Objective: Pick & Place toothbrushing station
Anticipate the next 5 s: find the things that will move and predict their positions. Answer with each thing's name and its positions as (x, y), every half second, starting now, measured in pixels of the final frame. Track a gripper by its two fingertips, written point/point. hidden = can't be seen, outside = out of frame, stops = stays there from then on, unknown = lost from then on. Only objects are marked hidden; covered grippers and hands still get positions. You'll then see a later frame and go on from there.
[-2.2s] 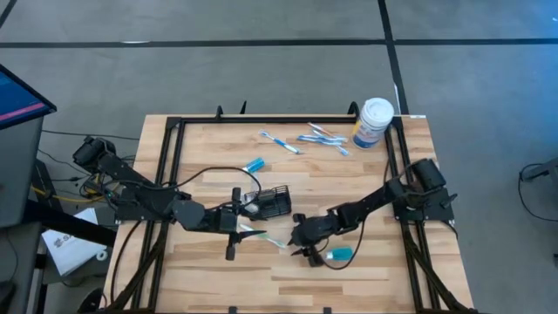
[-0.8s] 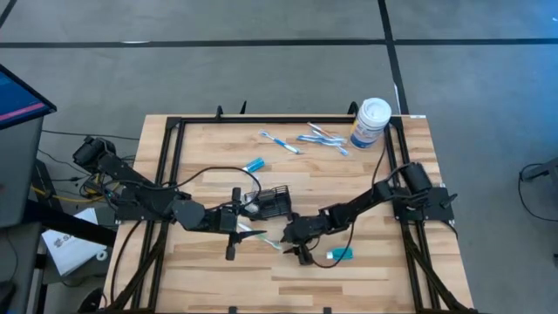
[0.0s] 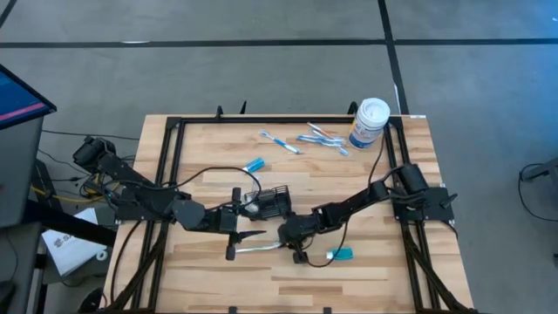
green and white toothbrush: (260, 249) (273, 234) (282, 214) (292, 200) (300, 194) (293, 199) (284, 202) stops
robot's right gripper: (282, 249)/(282, 248) (290, 233)/(290, 233) (308, 205)/(308, 205) (321, 196)/(321, 195) (333, 191)/(333, 191) (334, 191)/(333, 191) (319, 193)/(319, 192) (319, 190)/(318, 189) (318, 183)/(317, 183) (316, 181)/(316, 181) (313, 186)/(313, 185)

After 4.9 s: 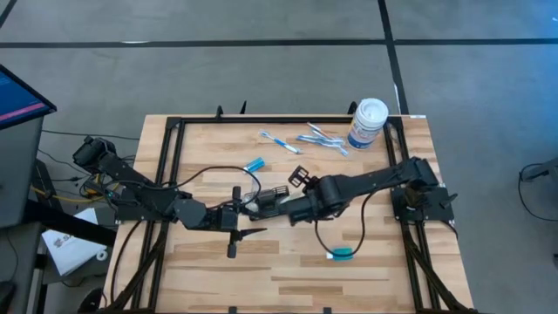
robot's right gripper: (313, 185)/(313, 185) (310, 185)/(310, 185) (311, 185)/(308, 184) (311, 186)/(307, 183) (314, 186)/(307, 179) (321, 196)/(318, 189) (317, 194)/(315, 187) (310, 192)/(308, 185) (305, 195)/(304, 188) (301, 196)/(300, 190) (301, 193)/(301, 193)

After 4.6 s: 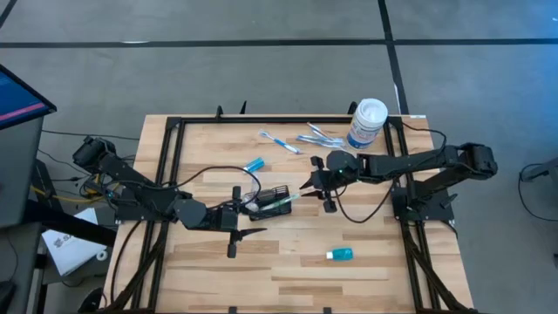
green and white toothbrush: (280, 202) (281, 201) (287, 196) (289, 194) (288, 194) (286, 196) (284, 197) (284, 198) (287, 200) stops
robot's right gripper: (301, 195)/(300, 190) (301, 192)/(301, 192) (303, 184)/(303, 184) (299, 181)/(299, 181) (294, 185)/(294, 185) (285, 190)/(285, 190) (284, 192)/(284, 192) (287, 193)/(284, 186) (301, 176)/(299, 169) (310, 157)/(310, 151) (321, 145)/(322, 140)

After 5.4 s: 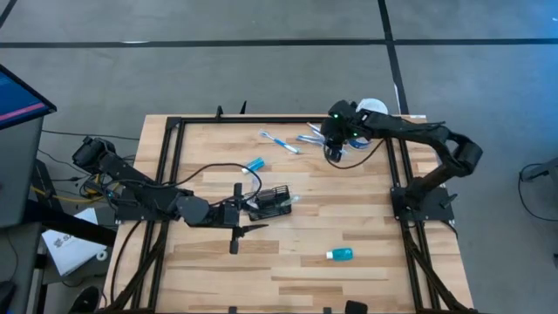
blue and white toothbrush: (319, 141) (319, 142) (319, 142) (320, 144) (319, 148) (316, 150) (312, 149) (308, 146) (301, 148) (298, 157) (296, 168)
robot's left gripper: (269, 214)/(269, 224) (269, 214)/(269, 224) (269, 214)/(269, 224) (269, 214)/(269, 224) (269, 214)/(269, 224) (269, 214)/(269, 224) (269, 214)/(269, 224) (269, 214)/(269, 224) (269, 211)/(269, 220) (270, 183)/(271, 191) (273, 162)/(273, 167)
robot's right gripper: (324, 144)/(325, 139) (325, 145)/(327, 140) (329, 147)/(330, 142) (331, 150)/(332, 147) (334, 153)/(334, 153) (329, 151)/(329, 151) (327, 145)/(327, 145) (323, 140)/(323, 140) (322, 141)/(322, 141) (320, 149)/(320, 149) (319, 155)/(319, 155)

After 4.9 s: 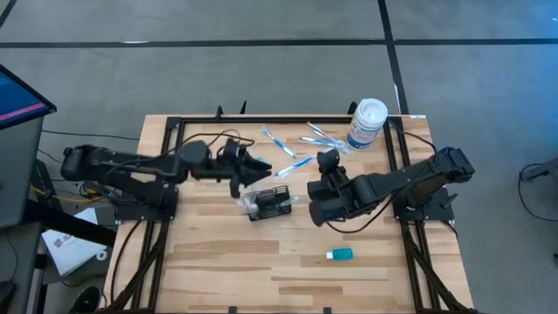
blue and white toothbrush: (296, 166) (295, 177) (293, 189) (292, 198) (292, 200) (291, 199) (291, 198) (291, 198) (294, 197) (294, 189) (292, 182)
robot's left gripper: (272, 167)/(272, 172) (278, 159)/(277, 162) (290, 173)/(289, 174) (291, 183)/(290, 184) (291, 188)/(290, 189) (292, 195)/(291, 197) (292, 197)/(291, 197) (292, 196)/(292, 196) (292, 195)/(292, 195) (294, 188)/(293, 188) (289, 178)/(289, 178)
robot's right gripper: (319, 154)/(319, 154) (318, 161)/(318, 161) (312, 175)/(312, 175) (304, 184)/(304, 184) (303, 186)/(303, 186) (302, 183)/(302, 183) (299, 185)/(299, 185) (299, 183)/(299, 183) (299, 187)/(297, 186) (301, 190)/(298, 187) (309, 190)/(308, 186)

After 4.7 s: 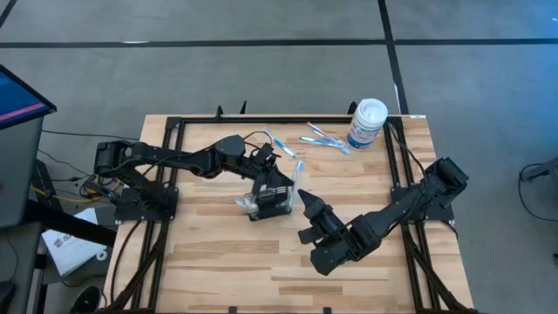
blue and white toothbrush: (295, 186) (291, 180) (286, 172) (282, 165) (280, 163) (277, 160) (276, 159) (276, 161) (277, 166) (278, 172) (278, 176)
robot's left gripper: (293, 184)/(293, 184) (288, 177)/(288, 177) (287, 171)/(287, 171) (282, 166)/(282, 166) (278, 172)/(278, 172) (277, 163)/(277, 163) (275, 158)/(275, 158) (275, 165)/(275, 165) (276, 168)/(276, 168) (276, 174)/(276, 174) (277, 177)/(277, 177)
robot's right gripper: (302, 193)/(299, 190) (314, 191)/(313, 186) (328, 185)/(329, 179) stops

